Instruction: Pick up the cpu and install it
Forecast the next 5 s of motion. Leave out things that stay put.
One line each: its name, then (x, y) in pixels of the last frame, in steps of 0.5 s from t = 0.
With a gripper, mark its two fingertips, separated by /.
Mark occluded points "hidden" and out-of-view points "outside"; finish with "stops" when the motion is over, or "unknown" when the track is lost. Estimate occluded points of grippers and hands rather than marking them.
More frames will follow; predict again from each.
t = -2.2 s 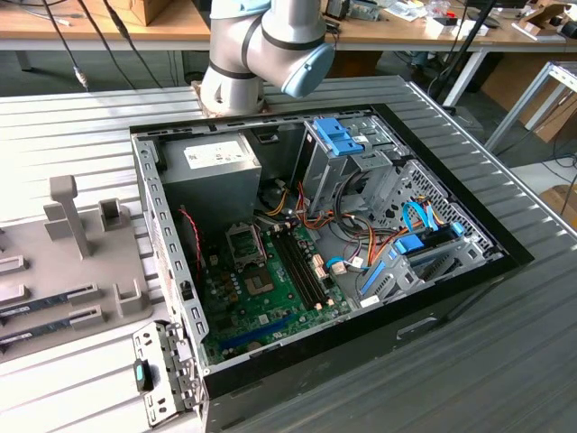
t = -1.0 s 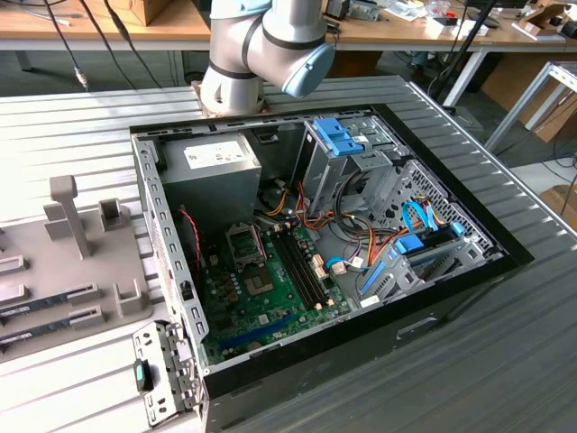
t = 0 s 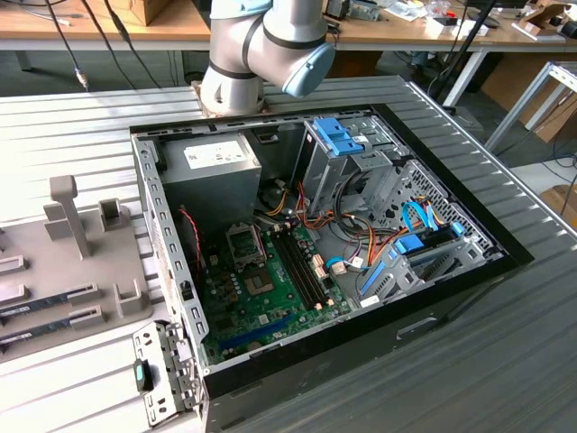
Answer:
gripper: outside outside outside outside outside outside outside outside outside outside (1, 125)/outside

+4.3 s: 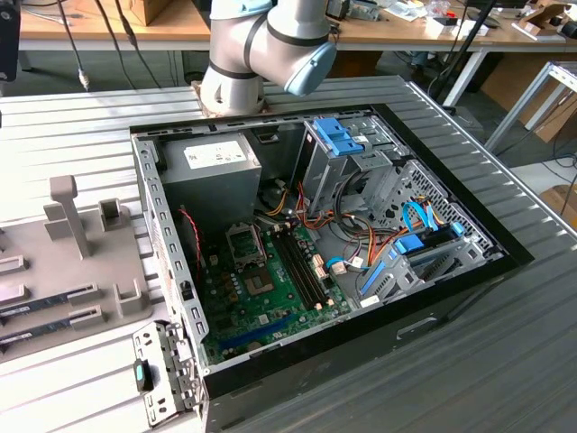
gripper: outside outside (5, 125)/outside (9, 126)/outside (14, 127)/outside (16, 127)/outside (19, 128)/outside (22, 128)/outside (26, 128)/outside (29, 128)/outside (32, 128)/outside

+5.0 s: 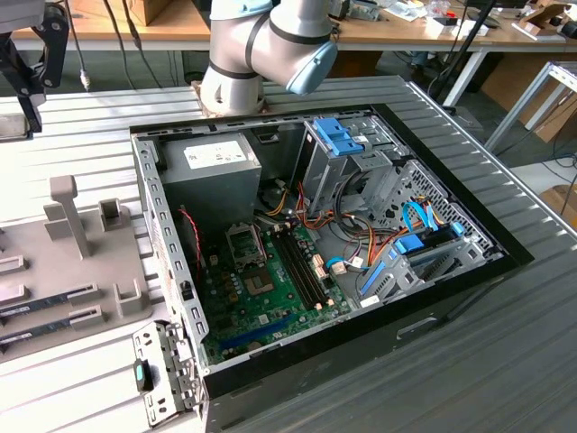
square silver CPU chip: (11, 127) (13, 128) (15, 128) (19, 128) (25, 129) (31, 129) (38, 130) (44, 130) (50, 131) (56, 132) (62, 133)
gripper: (32, 128)/outside (35, 128)/outside (39, 128)/outside (43, 129)/outside (51, 129)/(2, 133) (56, 129)/(7, 134) (62, 130)/(14, 134) (68, 130)/(20, 135) (73, 131)/(26, 135) (79, 131)/(33, 135) (84, 133)/(38, 137)

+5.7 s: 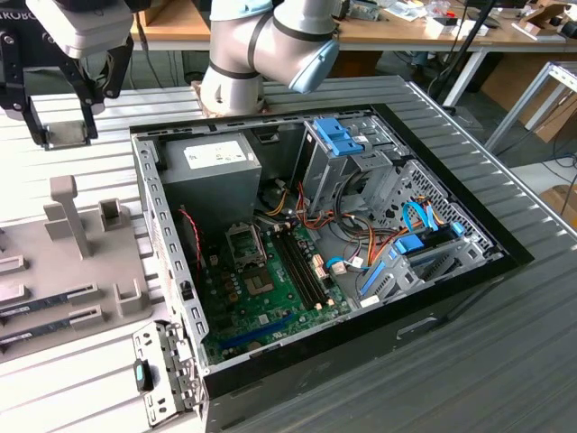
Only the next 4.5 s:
square silver CPU chip: (67, 134) (68, 135) (70, 136) (72, 138) (75, 139) (78, 139) (81, 139) (84, 140) (88, 141) (90, 142)
gripper: (88, 135)/(43, 139) (90, 135)/(44, 140) (91, 136)/(46, 141) (93, 137)/(48, 142) (96, 138)/(51, 143) (99, 138)/(55, 143) (102, 139)/(57, 143) (103, 139)/(60, 144) (107, 140)/(64, 144) (109, 140)/(66, 145)

